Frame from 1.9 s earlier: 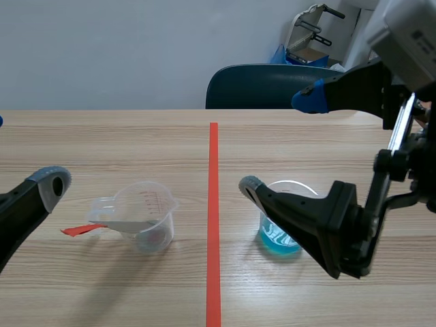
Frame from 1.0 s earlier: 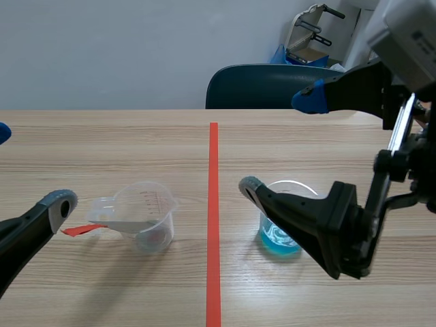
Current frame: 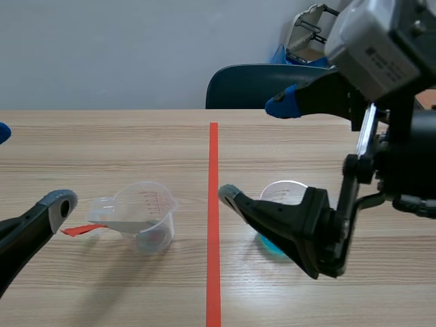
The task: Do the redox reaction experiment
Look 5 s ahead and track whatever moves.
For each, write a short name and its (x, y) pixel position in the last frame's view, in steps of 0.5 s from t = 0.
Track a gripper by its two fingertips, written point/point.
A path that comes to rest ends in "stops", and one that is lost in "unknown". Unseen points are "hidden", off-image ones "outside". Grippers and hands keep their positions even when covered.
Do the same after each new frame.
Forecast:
metal strip with red tape tab: (114, 228) (114, 228) (114, 228) (114, 228) (114, 228) (127, 207) (139, 187) (136, 185) (122, 141) (113, 121) (105, 111)
robot's left gripper: (3, 136)/(62, 191) outside/(33, 229) outside outside outside outside outside outside outside outside outside
robot's right gripper: (232, 186)/(276, 111) (180, 212)/(214, 134) (134, 238)/(161, 157) (81, 253)/(109, 173) (72, 242)/(100, 167) (87, 205)/(96, 183) (123, 160)/(124, 159) (123, 165)/(124, 163) (102, 103)/(103, 101) (85, 62)/(87, 61) (75, 43)/(77, 41)

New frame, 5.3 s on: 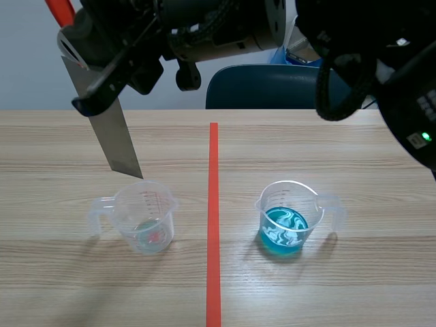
metal strip with red tape tab: (100, 104) (100, 104) (100, 104) (100, 104) (100, 104) (100, 104) (100, 104) (100, 104) (102, 105) (169, 109) (235, 114)
robot's right gripper: (75, 43)/(77, 41) (75, 43)/(77, 41) (75, 43)/(77, 41) (75, 43)/(77, 41) (75, 43)/(77, 41) (75, 43)/(77, 41) (75, 43)/(77, 41) (75, 43)/(77, 41) (80, 43)/(82, 42) (154, 41)/(155, 40) (252, 44)/(253, 43)

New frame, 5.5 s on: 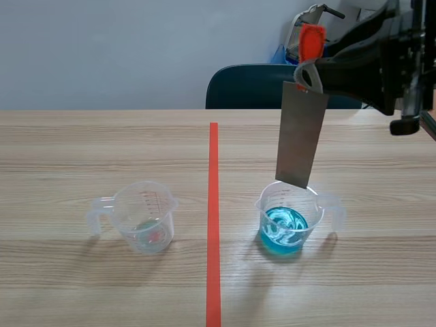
metal strip with red tape tab: (302, 118) (316, 127) stops
robot's right gripper: (307, 72)/(308, 71) (320, 81)/(321, 79) stops

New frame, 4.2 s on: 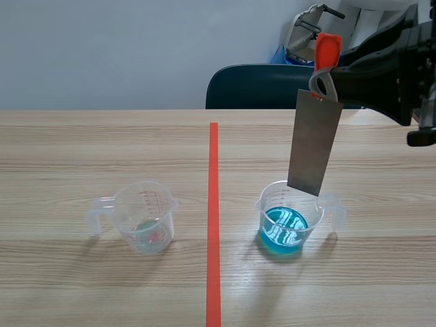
robot's left gripper: outside outside outside (23, 237)/(23, 237) (156, 139)/(156, 139) (234, 152)/(234, 152) (262, 185)/(262, 185) (237, 171)/(237, 171) (150, 195)/(150, 195) (124, 227)/(124, 227) (124, 225)/(124, 225)

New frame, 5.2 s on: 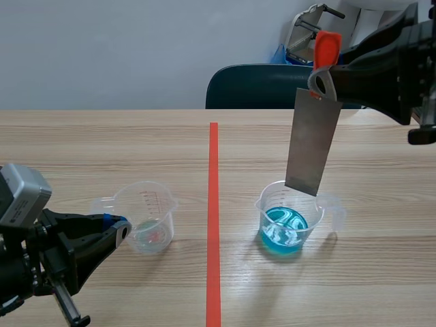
robot's left gripper: (124, 225)/(124, 225) (124, 225)/(124, 225) (124, 225)/(124, 225) (108, 209)/(141, 243) stops

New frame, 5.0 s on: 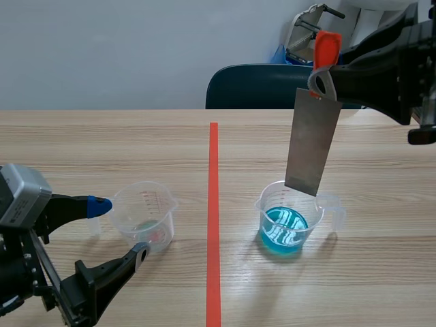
metal strip with red tape tab: (315, 126) (315, 126) (315, 126) (315, 126) (311, 130) (306, 137) (299, 166) (294, 192) stops
robot's left gripper: (109, 209)/(141, 243) (109, 209)/(141, 243) (109, 209)/(141, 243) (116, 217)/(132, 233) (117, 214)/(135, 232) (110, 207)/(144, 240) stops
robot's right gripper: (319, 79)/(320, 78) (319, 79)/(320, 78) (319, 79)/(320, 78) (319, 79)/(320, 78) (319, 76)/(320, 75) (314, 95)/(314, 94) (299, 135)/(299, 134) (294, 167)/(295, 166) stops

